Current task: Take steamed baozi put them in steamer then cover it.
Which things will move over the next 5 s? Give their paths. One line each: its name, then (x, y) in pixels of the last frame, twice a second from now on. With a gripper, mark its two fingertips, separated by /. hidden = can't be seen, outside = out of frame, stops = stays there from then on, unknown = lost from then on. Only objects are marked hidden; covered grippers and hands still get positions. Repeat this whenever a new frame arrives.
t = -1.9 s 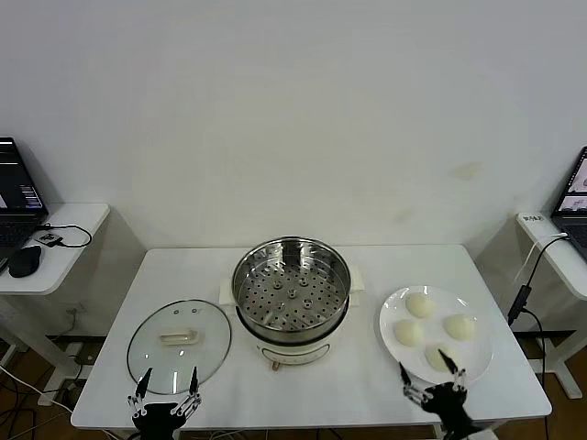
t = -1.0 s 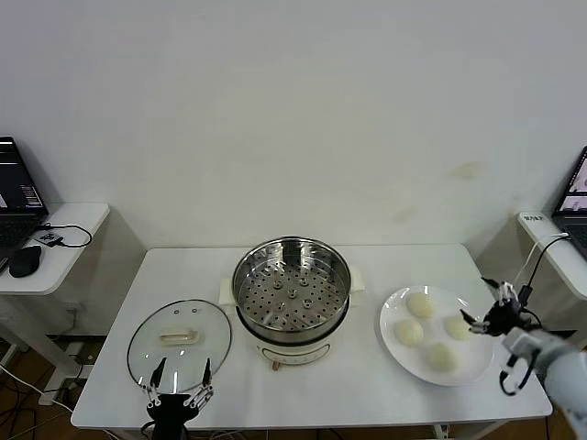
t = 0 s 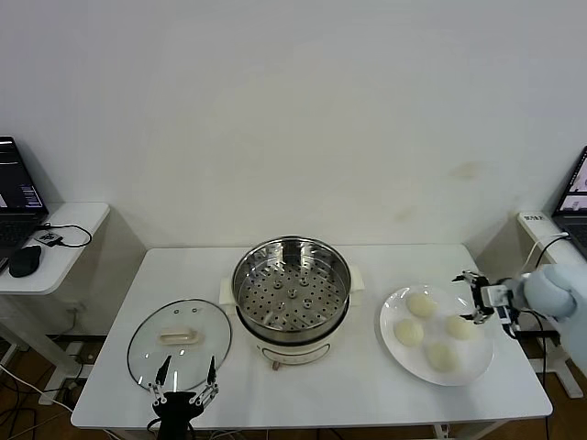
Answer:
white baozi: (420, 304) (420, 304) (420, 304) (420, 304) (421, 295) (413, 258) (360, 228) (317, 247) (291, 260) (287, 261) (286, 261)
robot's left gripper: (171, 358)/(213, 359) (170, 357)/(212, 358) (169, 357)/(211, 357) (169, 357)/(211, 358) (170, 357)/(212, 358) (170, 354)/(211, 355) (165, 349)/(207, 349) (160, 343)/(201, 342) stops
robot's right gripper: (452, 284)/(458, 317) (430, 285)/(438, 316) (419, 288)/(427, 318) (419, 294)/(425, 317) (423, 287)/(428, 308) (412, 242)/(416, 264) (346, 214)/(354, 237) (295, 244)/(310, 263) (284, 253)/(303, 268) (278, 254)/(299, 266) (277, 245)/(304, 264)

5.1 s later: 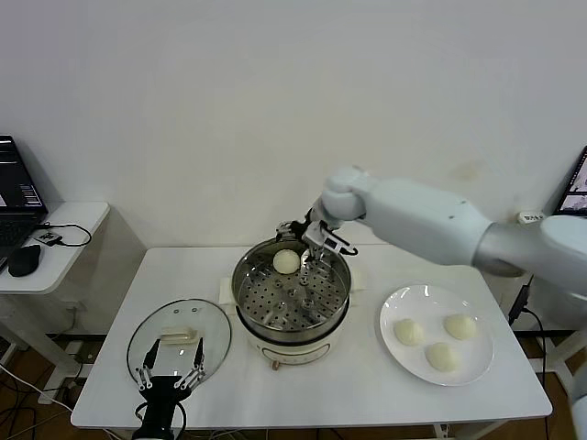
white baozi: (408, 332) (408, 332) (408, 332) (408, 332) (408, 332) (408, 332) (409, 328) (399, 298) (368, 245) (306, 254) (270, 279)
robot's left gripper: (158, 340)/(200, 339) (151, 332)/(193, 331) (148, 333)/(190, 333) (145, 337)/(188, 337) (144, 337)/(186, 336) (144, 337)/(186, 336) (144, 336)/(186, 335) (146, 331)/(188, 331) (144, 326)/(186, 326) (134, 327)/(178, 325) (132, 325)/(176, 323)
robot's right gripper: (283, 238)/(309, 260) (356, 227)/(374, 260) (419, 280)/(430, 317) (427, 304)/(436, 339) (416, 312)/(425, 345) (407, 317)/(413, 345) (407, 321)/(412, 342) (412, 288)/(416, 310) (366, 231)/(370, 255) (299, 242)/(303, 266) (269, 272)/(273, 295)

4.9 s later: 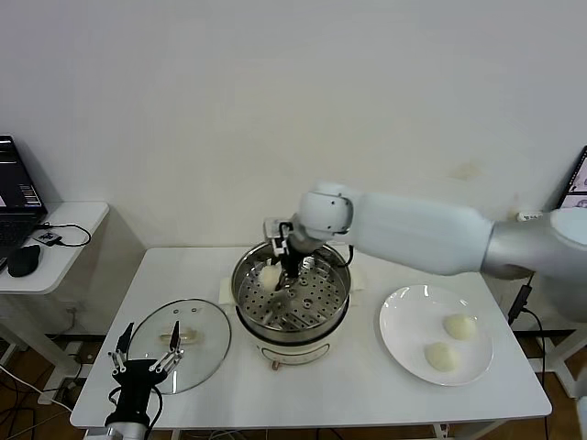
white baozi: (271, 278) (265, 282) (259, 287) stops
white baozi: (441, 357) (441, 357) (441, 357) (441, 357) (441, 357) (441, 357) (441, 357) (441, 357) (441, 357) (442, 330) (410, 309)
robot's left gripper: (133, 325)/(176, 323) (131, 325)/(175, 323) (132, 324)/(176, 322) (135, 322)/(179, 321) (140, 325)/(184, 325) (143, 329)/(187, 330) (141, 333)/(184, 332) (136, 335)/(180, 334) (136, 335)/(179, 334) (137, 333)/(181, 332) (140, 327)/(184, 327)
robot's right gripper: (273, 268)/(277, 292) (262, 275)/(265, 298) (263, 265)/(266, 297) (300, 240)/(309, 274) (389, 257)/(403, 294) (444, 312)/(457, 349) (451, 337)/(464, 374) (442, 343)/(453, 378) (439, 346)/(447, 372) (441, 330)/(448, 355) (425, 268)/(429, 292)

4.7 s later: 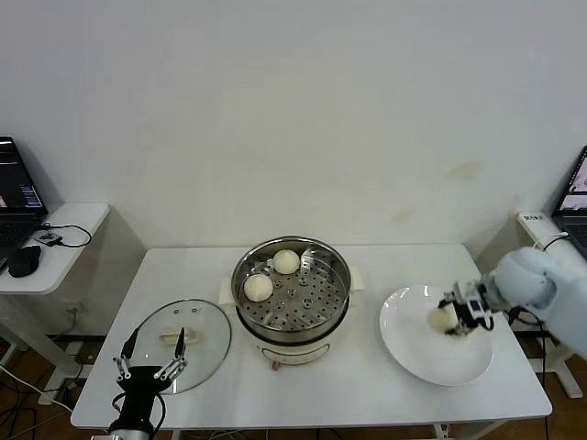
white baozi: (442, 319) (389, 303) (336, 287) (294, 287) (283, 305) (285, 311) stops
robot's right gripper: (439, 308)/(445, 333) (401, 242)/(406, 267) (324, 244)/(334, 269) (283, 280)/(301, 300) (272, 300)/(295, 314) (269, 300)/(302, 318) (293, 259)/(321, 284) (380, 249)/(394, 283) (444, 289)/(453, 323) (465, 308)/(472, 342) (467, 311)/(471, 343)

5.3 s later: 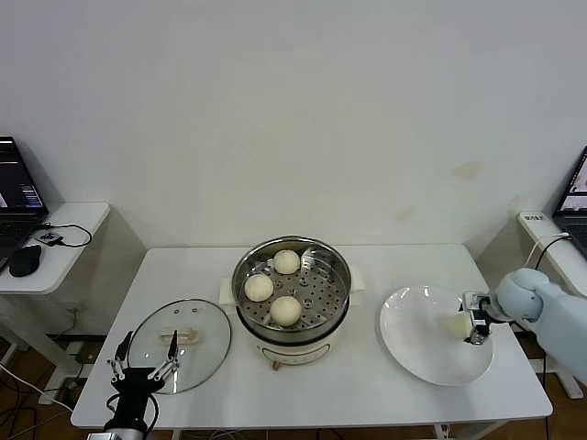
white baozi: (460, 326) (460, 324) (439, 300) (405, 260) (356, 239) (318, 264) (309, 277) (308, 282) stops
robot's left gripper: (131, 333)/(175, 332) (131, 334)/(174, 333) (132, 331)/(175, 330) (136, 326)/(179, 326) (131, 325)/(174, 324) (127, 325)/(171, 324) (129, 325)/(172, 324) (127, 324)/(171, 322) (125, 322)/(169, 321) (127, 328)/(171, 328) (108, 317)/(150, 329)
robot's right gripper: (462, 312)/(466, 342) (458, 316)/(460, 339) (460, 304)/(463, 326) (429, 254)/(429, 276) (356, 228)/(355, 252) (316, 257)/(316, 279) (311, 269)/(312, 291) (312, 255)/(312, 288) (338, 229)/(329, 263) (377, 208)/(350, 235) (466, 252)/(428, 263)

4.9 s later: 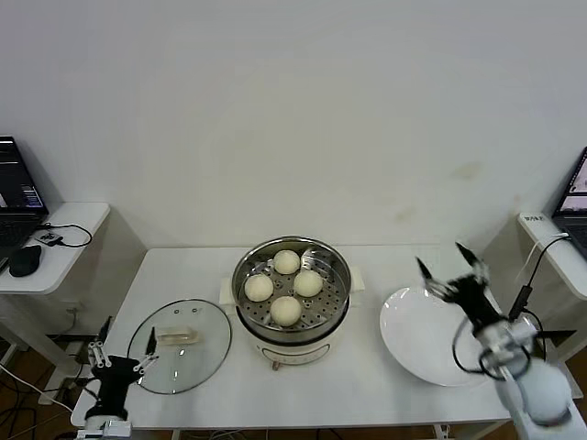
glass lid with cream handle: (179, 346) (179, 346) (179, 346) (179, 346) (179, 346) (174, 343) (155, 328) (137, 313) (138, 297) (199, 278) (249, 273)
robot's left gripper: (111, 318)/(154, 328) (135, 327)/(158, 347) (154, 328)/(168, 351) (163, 315)/(174, 337) (167, 302)/(177, 324) (171, 303)/(178, 319) (168, 308)/(170, 311) (138, 294)/(139, 296) (122, 256)/(123, 258) (190, 239)/(191, 242) (254, 231)/(255, 234)
robot's right gripper: (453, 242)/(416, 255) (500, 293)/(460, 296) (505, 312)/(464, 312) (504, 323)/(463, 323) (503, 328)/(462, 327) (500, 329)/(460, 328) (496, 328)/(456, 328) (488, 327)/(449, 328) (486, 325)/(446, 327) (478, 329)/(438, 333) (467, 335)/(428, 341)

